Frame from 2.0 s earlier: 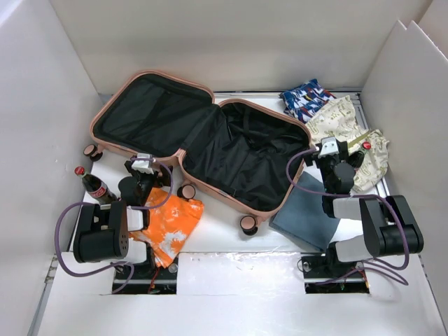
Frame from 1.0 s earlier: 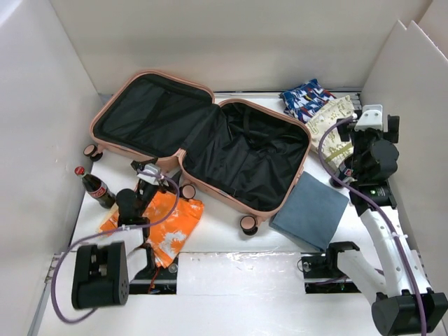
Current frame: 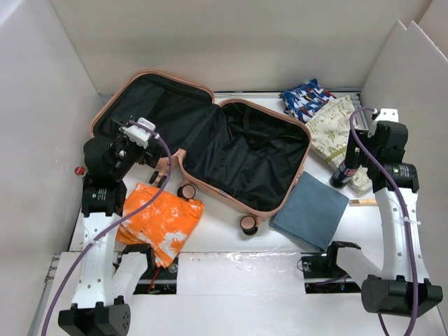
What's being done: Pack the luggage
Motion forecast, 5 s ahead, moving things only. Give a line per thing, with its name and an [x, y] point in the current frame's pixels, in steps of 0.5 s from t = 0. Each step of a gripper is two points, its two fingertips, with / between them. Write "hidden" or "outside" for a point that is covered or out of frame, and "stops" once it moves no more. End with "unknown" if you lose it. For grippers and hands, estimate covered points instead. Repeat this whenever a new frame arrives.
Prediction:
cola bottle: [348, 167] [348, 167] [349, 169] [348, 163] [317, 122] [235, 137] [216, 145] [219, 145] stops
robot's left gripper: [133, 124]/[161, 141] [137, 132]/[165, 144] [136, 133]/[165, 144] [136, 130]/[165, 141] [135, 132]/[164, 140] [132, 135]/[161, 140] [130, 141]/[159, 145] [129, 142]/[158, 146] [84, 137]/[121, 137] [60, 156]/[99, 152] [67, 160]/[103, 150]
robot's right gripper: [354, 152]/[384, 155] [346, 151]/[371, 154] [350, 146]/[365, 148] [356, 148]/[365, 149] [297, 96]/[306, 93] [216, 120]/[222, 117] [222, 117]/[227, 117] [224, 123]/[237, 128] [230, 114]/[248, 111] [216, 130]/[231, 119] [208, 135]/[222, 122]

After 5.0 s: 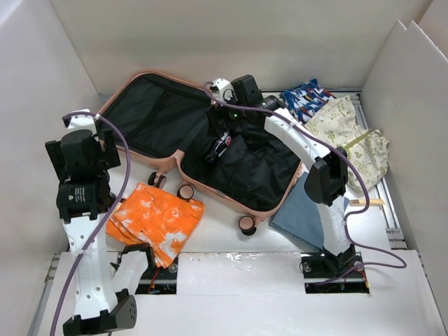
cola bottle: [97, 188] [97, 188] [97, 188] [97, 188] [98, 188] [101, 185] [106, 161] [163, 129] [226, 156] [226, 160] [236, 159]
robot's left gripper: [67, 160]/[104, 151] [75, 129]/[108, 120] [51, 167]/[85, 154] [72, 185]/[100, 172] [82, 174]/[90, 170] [85, 172]/[93, 170] [87, 148]/[96, 147] [170, 102]/[177, 106] [225, 137]/[230, 141] [233, 138]/[237, 142] [254, 133]/[258, 138]
robot's right gripper: [208, 134]/[222, 122] [208, 138]/[220, 125] [209, 146]/[221, 133] [207, 147]/[219, 134] [211, 150]/[222, 137] [213, 148]/[225, 135] [216, 144]/[228, 132] [245, 121]/[262, 112] [271, 135]/[291, 129] [275, 136]/[295, 131] [286, 138]/[307, 134]

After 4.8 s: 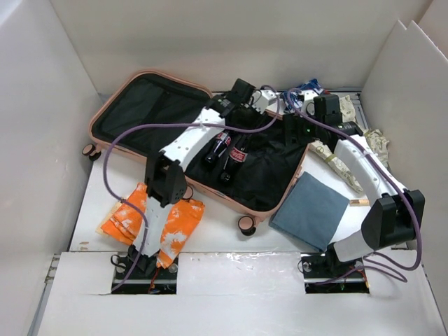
slim peach cosmetic tube: [367, 202] [367, 202] [367, 202] [367, 202] [368, 203] [371, 204] [346, 157] [276, 123] [234, 131] [231, 142] [231, 144]
robot's left gripper: [251, 130]/[256, 134] [247, 131]/[257, 140] [236, 101]/[256, 117] [199, 90]/[224, 105] [188, 104]/[213, 119] [183, 102]/[209, 117] [178, 105]/[204, 118] [143, 117]/[171, 125] [124, 135]/[152, 139] [116, 165]/[143, 168] [103, 197]/[128, 198]
robot's right gripper: [281, 139]/[301, 135] [288, 136]/[309, 133] [328, 139]/[352, 142] [361, 182]/[375, 202] [364, 199]/[371, 213] [370, 206]/[370, 206] [372, 165]/[372, 165] [253, 119]/[253, 119] [230, 135]/[230, 135] [233, 138]/[240, 144] [229, 130]/[242, 134]

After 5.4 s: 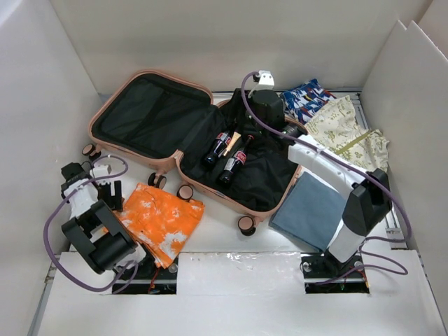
wide beige cosmetic tube: [111, 216] [110, 214] [99, 198] [159, 154] [210, 155] [218, 168] [215, 171] stops
folded grey-blue cloth: [309, 211] [309, 211] [309, 211] [309, 211] [309, 211] [309, 211] [309, 211] [308, 210] [307, 209] [317, 202] [318, 173]
robot's left gripper: [101, 212]/[121, 210] [103, 217]/[120, 214] [103, 211]/[106, 210] [140, 120]/[143, 121] [228, 151]/[230, 153] [219, 167]/[224, 168] [211, 141]/[229, 147] [181, 114]/[203, 119] [183, 114]/[204, 119] [179, 112]/[201, 118] [177, 109]/[199, 116]
robot's right gripper: [225, 106]/[239, 106] [230, 107]/[245, 106] [240, 103]/[255, 102] [262, 101]/[278, 102] [284, 116]/[301, 119] [314, 130]/[338, 138] [343, 182]/[362, 199] [326, 202]/[341, 219] [331, 201]/[331, 202] [339, 185]/[342, 187] [336, 158]/[339, 160]

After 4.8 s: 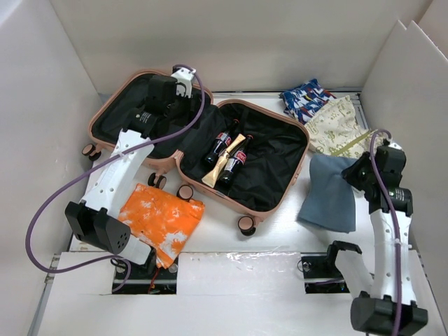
folded grey-blue cloth: [330, 192] [298, 140] [229, 144] [238, 165] stops
orange tie-dye garment: [157, 223] [157, 223] [157, 223] [157, 223] [157, 223] [157, 223] [157, 223] [157, 224] [150, 224] [139, 209] [137, 158]
robot's left gripper: [178, 110]/[200, 116] [161, 107]/[184, 112] [147, 111]/[170, 113] [148, 112]/[172, 115] [126, 125]/[151, 126] [107, 184]/[131, 186] [124, 202]/[143, 210] [137, 210]/[138, 211] [122, 214]/[126, 215] [109, 196]/[113, 198] [116, 140]/[120, 143]
robot's right gripper: [344, 171]/[346, 173] [306, 117]/[309, 118] [242, 124]/[245, 126] [260, 153]/[272, 165] [250, 135]/[268, 136] [232, 147]/[234, 146] [226, 133]/[241, 127] [239, 138]/[257, 133] [267, 129]/[287, 127] stops

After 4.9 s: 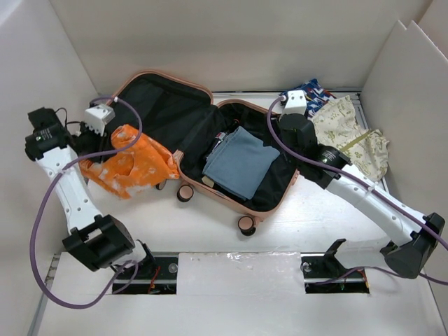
orange tie-dye garment: [130, 163] [175, 135] [230, 124] [246, 146] [240, 161] stops
cream and green patterned cloth: [346, 144] [346, 144] [346, 144] [346, 144] [346, 144] [346, 144] [346, 144] [346, 142] [343, 138] [337, 130] [333, 113]
robot's left gripper: [112, 148]/[116, 151] [152, 106]/[156, 109] [220, 102]/[224, 104] [231, 140]/[233, 140] [214, 138]/[229, 140] [195, 107]/[220, 114] [190, 100]/[214, 111] [189, 97]/[213, 107] [187, 95]/[211, 105] stops
robot's right gripper: [267, 128]/[287, 125] [267, 127]/[288, 125] [306, 129]/[327, 134] [326, 137]/[347, 145] [315, 139]/[337, 143] [365, 144]/[386, 157] [373, 169]/[388, 186] [360, 168]/[371, 182] [359, 164]/[359, 164] [358, 137]/[359, 138] [356, 89]/[357, 89]

